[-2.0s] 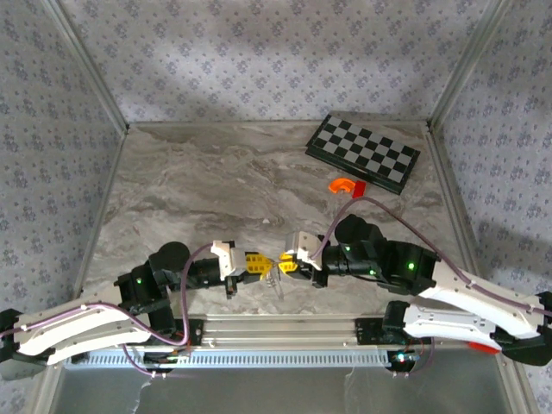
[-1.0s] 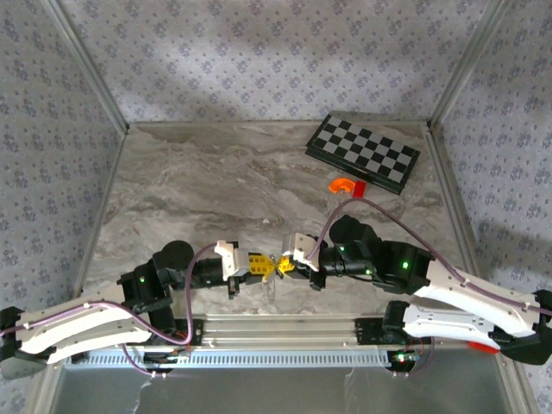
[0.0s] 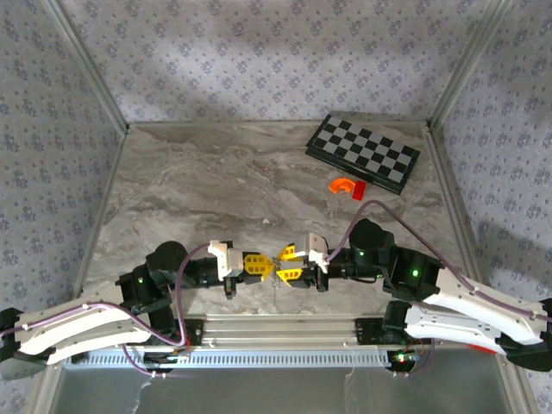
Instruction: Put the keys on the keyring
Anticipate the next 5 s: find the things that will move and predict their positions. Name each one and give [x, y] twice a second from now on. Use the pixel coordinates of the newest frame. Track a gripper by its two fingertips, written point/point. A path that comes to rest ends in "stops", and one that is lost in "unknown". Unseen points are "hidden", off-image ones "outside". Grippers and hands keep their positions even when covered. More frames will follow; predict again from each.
robot's right gripper: [277, 273]/[278, 259] [276, 271]/[276, 265] [276, 267]/[276, 266] [280, 267]/[280, 267] [280, 270]/[280, 270] [278, 273]/[278, 273] [278, 272]/[279, 271] [277, 271]/[278, 265] [281, 270]/[281, 268] stops

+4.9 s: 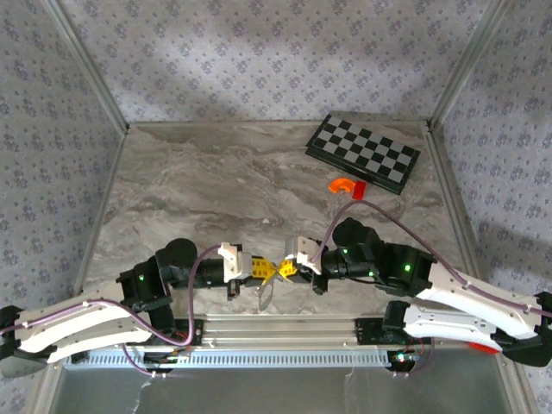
metal keyring plate with small rings: [267, 290] [273, 288] [282, 288] [284, 286] [281, 282] [275, 284] [272, 282] [274, 281] [278, 286] stops

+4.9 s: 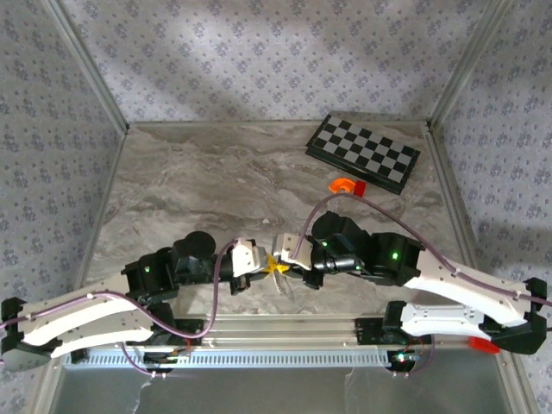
metal keyring plate with small rings: [282, 283] [272, 283] [275, 283] [273, 282] [271, 282] [270, 282] [269, 283] [269, 285] [268, 285] [274, 281] [278, 279]
robot's right gripper: [279, 267]/[279, 266] [277, 272]/[277, 263] [276, 268]/[276, 265] [276, 266]/[276, 265] [273, 267]/[273, 266] [271, 266]/[271, 262] [273, 264]/[273, 261] [273, 262]/[273, 262] [273, 267]/[273, 259] [279, 270]/[280, 255] [279, 269]/[279, 255]

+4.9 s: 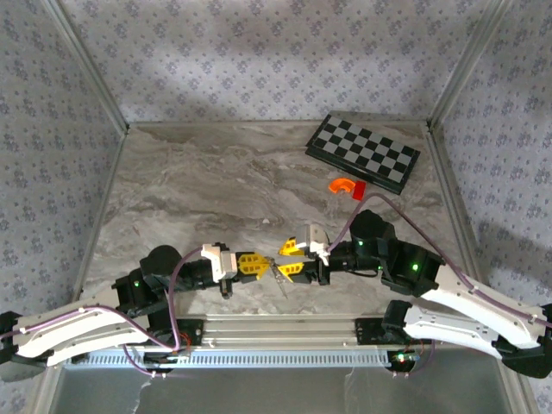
metal keyring plate with small rings: [279, 279] [277, 280] [275, 281] [269, 287] [276, 279] [280, 284] [278, 284] [277, 284] [280, 275] [284, 261] [281, 236]
key with black tag: [274, 267] [276, 266] [277, 265] [279, 264] [281, 262] [282, 265] [282, 267] [282, 268] [283, 261] [285, 249] [290, 227]
robot's left gripper: [268, 262]/[268, 263] [269, 261]/[269, 262] [271, 262]/[271, 262] [272, 262]/[272, 262] [272, 261]/[272, 261] [275, 265]/[276, 265] [275, 267]/[275, 267] [272, 265]/[272, 265] [272, 262]/[272, 262] [267, 242]/[276, 266] [252, 232]/[273, 262]
robot's right gripper: [279, 269]/[280, 254] [280, 274]/[281, 260] [276, 274]/[277, 260] [276, 267]/[276, 263] [280, 261]/[281, 260] [279, 264]/[279, 263] [281, 267]/[281, 266] [282, 268]/[282, 267] [284, 264]/[284, 263] [284, 247]/[285, 246] [287, 222]/[288, 222]

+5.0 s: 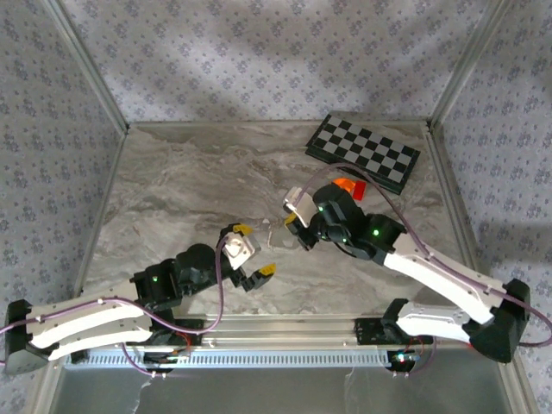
metal keyring plate with small rings: [281, 236] [278, 211] [278, 218] [278, 224] [278, 230] [278, 232] [280, 234] stops
key with black tag: [290, 227] [289, 216] [293, 225] [298, 235] [302, 245] [304, 258] [304, 261] stops
robot's left gripper: [251, 232]/[273, 262] [247, 234]/[270, 261] [246, 235]/[269, 262] [246, 235]/[269, 262] [248, 234]/[271, 262] [253, 232]/[276, 259] [257, 235]/[279, 262] [257, 228]/[281, 254] [217, 213]/[248, 226] [154, 220]/[190, 216] [134, 229]/[168, 219]
robot's right gripper: [287, 222]/[288, 221] [278, 196]/[279, 196] [270, 192]/[270, 192] [282, 210]/[282, 210] [300, 240]/[300, 240] [301, 254]/[302, 253] [303, 267]/[308, 266] [307, 257]/[325, 249] [324, 235]/[353, 228] [354, 211]/[386, 213] [365, 213]/[397, 217]

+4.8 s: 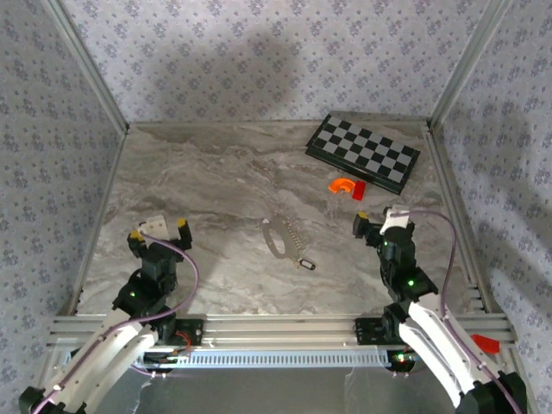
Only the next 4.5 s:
robot's left gripper: [141, 230]/[176, 221] [129, 238]/[162, 226] [128, 240]/[159, 226] [128, 235]/[158, 221] [132, 224]/[161, 210] [133, 216]/[162, 203] [137, 211]/[166, 200] [140, 208]/[170, 199] [145, 204]/[175, 197] [147, 204]/[176, 197]
robot's right gripper: [363, 214]/[395, 218] [368, 211]/[402, 214] [372, 213]/[404, 218] [374, 204]/[405, 210] [373, 199]/[404, 204] [375, 197]/[406, 202] [376, 195]/[407, 200] stops

